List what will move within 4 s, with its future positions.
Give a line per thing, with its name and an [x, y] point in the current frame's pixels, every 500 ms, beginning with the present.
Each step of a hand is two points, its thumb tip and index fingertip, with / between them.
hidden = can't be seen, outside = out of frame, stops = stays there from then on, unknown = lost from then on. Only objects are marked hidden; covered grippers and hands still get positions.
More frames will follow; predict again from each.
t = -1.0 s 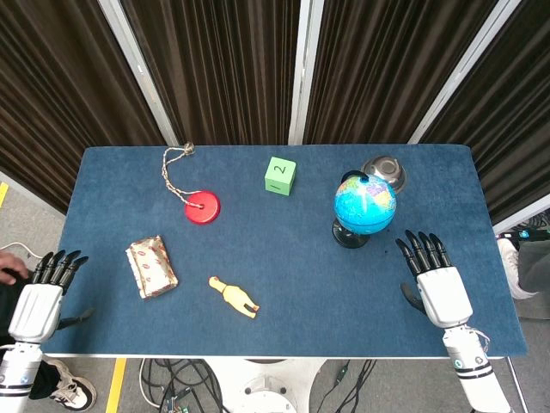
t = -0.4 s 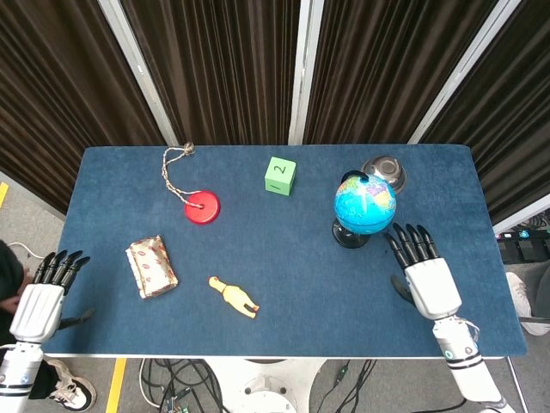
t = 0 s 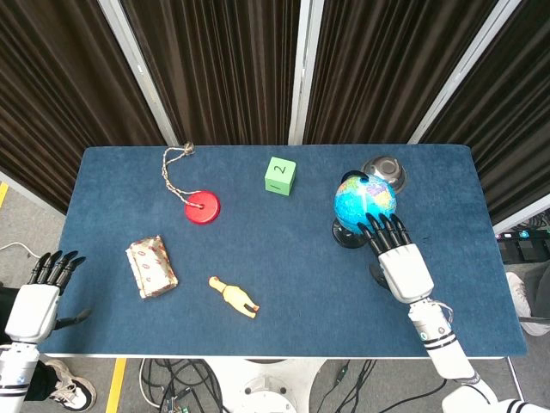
right robot hand: [370, 264]/[357, 223] [375, 262]/[363, 220] [403, 257]/[397, 213] [392, 262]/[384, 218] [381, 269]/[370, 227] [393, 267]/[385, 224] [388, 270]/[379, 227] [371, 272]/[357, 232] [385, 265]/[374, 221]

